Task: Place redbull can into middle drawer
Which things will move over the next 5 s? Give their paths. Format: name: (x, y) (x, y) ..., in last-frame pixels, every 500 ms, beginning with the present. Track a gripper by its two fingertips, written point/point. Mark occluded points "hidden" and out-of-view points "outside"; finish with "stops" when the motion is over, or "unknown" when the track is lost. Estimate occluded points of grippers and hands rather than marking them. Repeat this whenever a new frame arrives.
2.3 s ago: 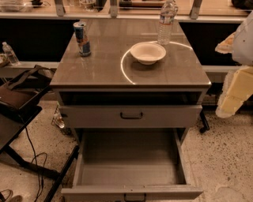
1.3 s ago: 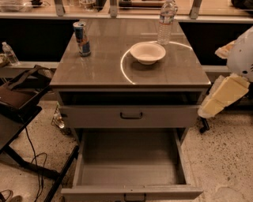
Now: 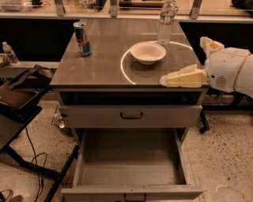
robot gripper with yellow fingers: (162, 81)/(203, 39) (138, 70)/(179, 32) (114, 59)/(155, 25) (87, 51)/(130, 21) (69, 49)/(113, 23) (62, 48)/(104, 24) (64, 45)/(102, 24) (66, 41)/(101, 22) (64, 38)/(99, 21) (70, 33)/(88, 25) (72, 32)/(84, 26)

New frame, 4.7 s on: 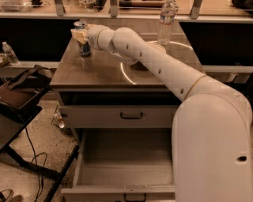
blue and silver Red Bull can: (83, 39) (81, 39) (79, 40) (86, 25) (103, 22) (116, 31) (115, 51) (117, 65) (120, 95) (122, 120) (124, 130)
robot gripper with yellow fingers: (72, 32)/(85, 26) (71, 32)/(83, 26) (69, 33)/(81, 27) (74, 19)/(88, 11) (90, 16)/(106, 7) (102, 25)/(119, 14) (100, 44)/(121, 32) (103, 58)/(122, 47) (109, 92)/(125, 78) (111, 119)/(125, 103) (113, 130)/(126, 113)

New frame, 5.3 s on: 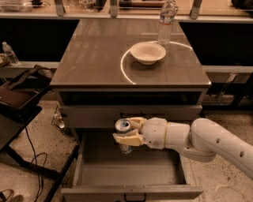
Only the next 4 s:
blue and silver Red Bull can: (125, 136) (118, 144) (113, 151) (108, 156) (108, 160) (108, 163) (108, 163) stops
robot gripper with yellow fingers: (115, 137)/(126, 120) (109, 145)/(120, 130) (105, 152)/(114, 138) (101, 158)/(109, 144) (100, 162)/(107, 148) (101, 165)/(107, 152) (100, 166)/(106, 153) (100, 166)/(106, 151) (98, 168)/(105, 148)

